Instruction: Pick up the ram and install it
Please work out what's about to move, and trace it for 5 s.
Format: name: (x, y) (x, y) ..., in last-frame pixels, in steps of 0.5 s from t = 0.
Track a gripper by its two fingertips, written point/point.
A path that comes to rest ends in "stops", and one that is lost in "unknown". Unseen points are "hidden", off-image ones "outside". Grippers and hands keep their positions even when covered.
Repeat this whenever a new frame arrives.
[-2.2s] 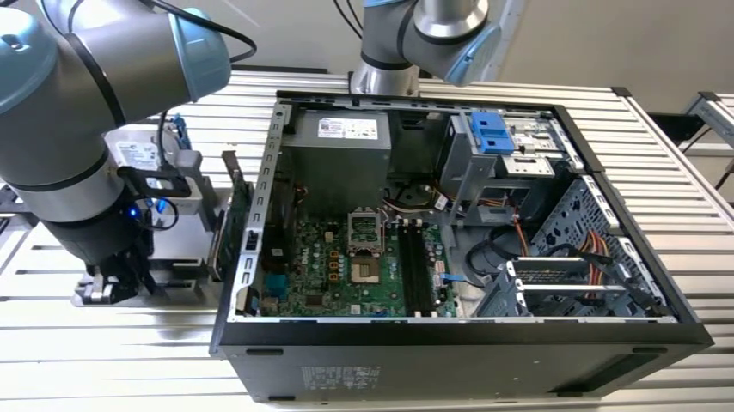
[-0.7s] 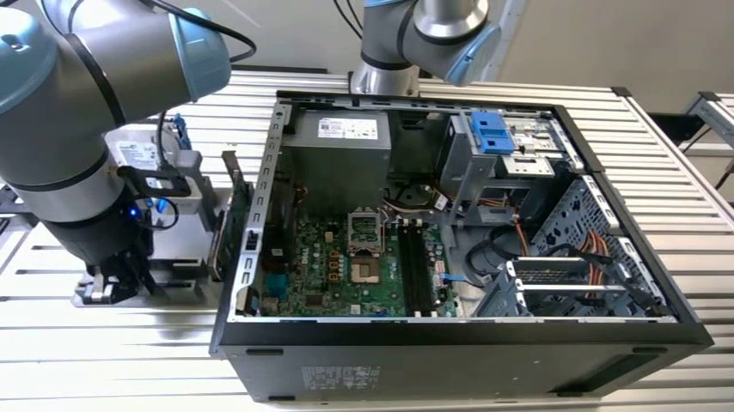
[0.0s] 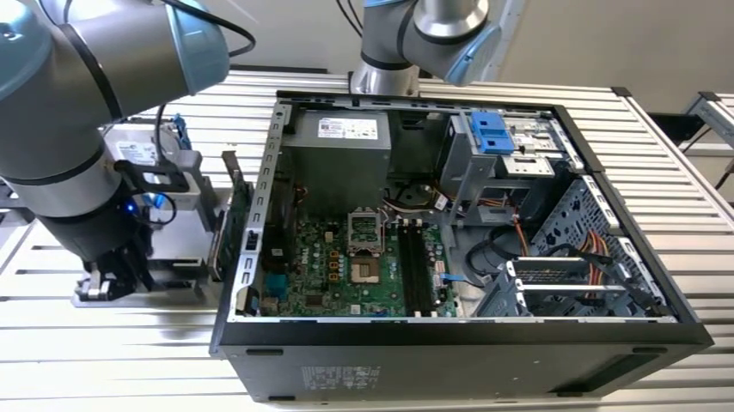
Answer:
RAM stick: (138, 286) (135, 284) (132, 281) (130, 278) (128, 275) (127, 272) (125, 268) (124, 264) (122, 260) (120, 258) (118, 256)
gripper: (145, 288)/(145, 288) (143, 286)/(143, 286) (141, 283)/(141, 283) (139, 281)/(139, 281) (137, 278)/(137, 278) (136, 274)/(136, 274) (136, 268)/(136, 268) (134, 265)/(134, 265) (131, 262)/(131, 262) stops

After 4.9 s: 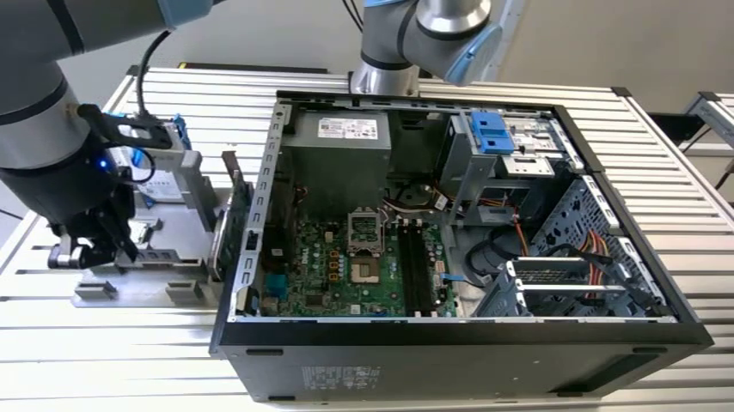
RAM stick: (118, 256) (116, 253) (115, 251) (113, 248) (110, 246) (109, 243) (107, 240) (104, 237) (102, 234) (99, 230) (96, 227)
gripper: (128, 258)/(128, 258) (126, 255)/(126, 255) (124, 253)/(124, 253) (123, 251)/(123, 251) (121, 249)/(121, 249) (119, 246)/(119, 246) (117, 242)/(117, 242) (114, 239)/(114, 239) (111, 235)/(111, 235) (109, 232)/(109, 232) (106, 229)/(106, 229)

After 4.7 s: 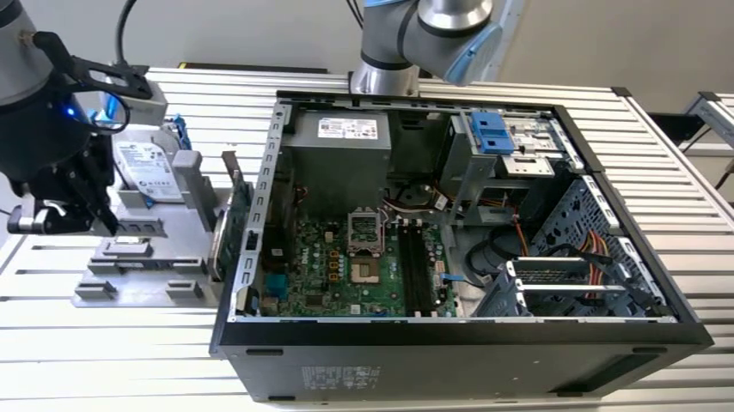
RAM stick: (97, 229) (95, 226) (92, 223) (90, 220) (88, 217) (85, 214) (83, 211) (81, 207) (78, 203) (74, 199) (72, 195)
gripper: (108, 231)/(108, 231) (105, 227)/(105, 227) (103, 224)/(103, 224) (100, 221)/(100, 221) (98, 218)/(98, 218) (96, 215)/(96, 215) (94, 212)/(94, 212) (91, 208)/(91, 208) (88, 204)/(88, 204) (84, 200)/(84, 200) (82, 196)/(82, 196)

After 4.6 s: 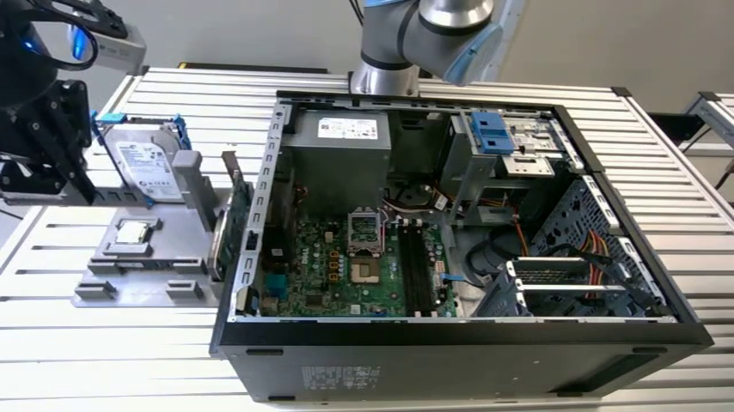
RAM stick: (73, 198) (71, 195) (69, 191) (68, 189) (67, 187) (67, 186) (66, 185) (66, 183) (68, 183) stops
gripper: (84, 199)/(84, 199) (81, 196)/(81, 196) (79, 193)/(79, 193) (77, 190)/(77, 190) (74, 186)/(74, 186) (73, 185)/(73, 185) (73, 185)/(73, 185) (76, 185)/(76, 185) (80, 185)/(80, 185) stops

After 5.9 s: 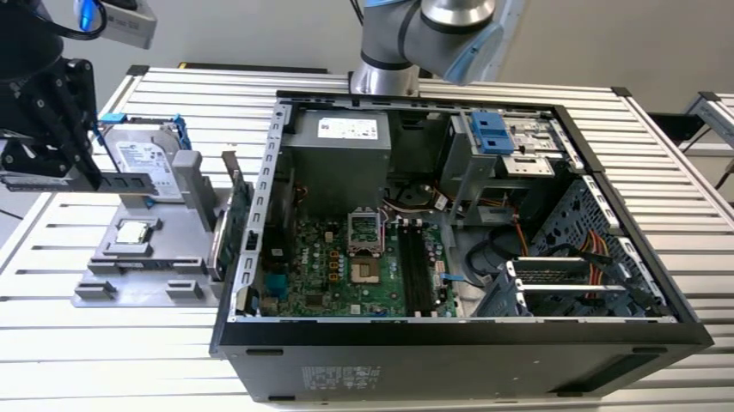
RAM stick: (79, 183) (81, 183) (83, 183) (85, 183) (87, 183) (88, 183) (89, 183) (90, 183) (92, 183) stops
gripper: (90, 185)/(90, 185) (92, 185)/(92, 185) (95, 185)/(95, 185) (97, 185)/(97, 185) (99, 185)/(99, 185) (100, 185)/(100, 185) (101, 185)/(101, 185) (102, 185)/(102, 185) (105, 185)/(105, 185) (109, 185)/(109, 185) (112, 185)/(112, 185)

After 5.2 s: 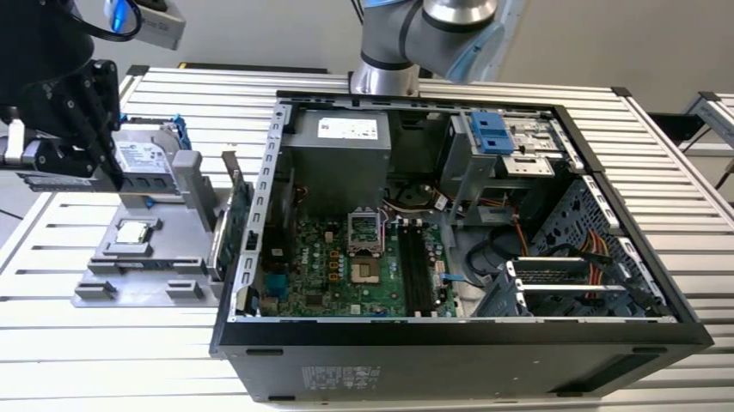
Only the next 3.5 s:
RAM stick: (99, 183) (100, 183) (101, 183) (102, 183) (104, 183) (108, 183) stops
gripper: (112, 185)/(112, 185) (114, 185)/(114, 185) (115, 185)/(115, 185) (117, 185)/(117, 185) (118, 185)/(118, 185) (120, 185)/(120, 185) (125, 185)/(125, 185) (128, 185)/(128, 185)

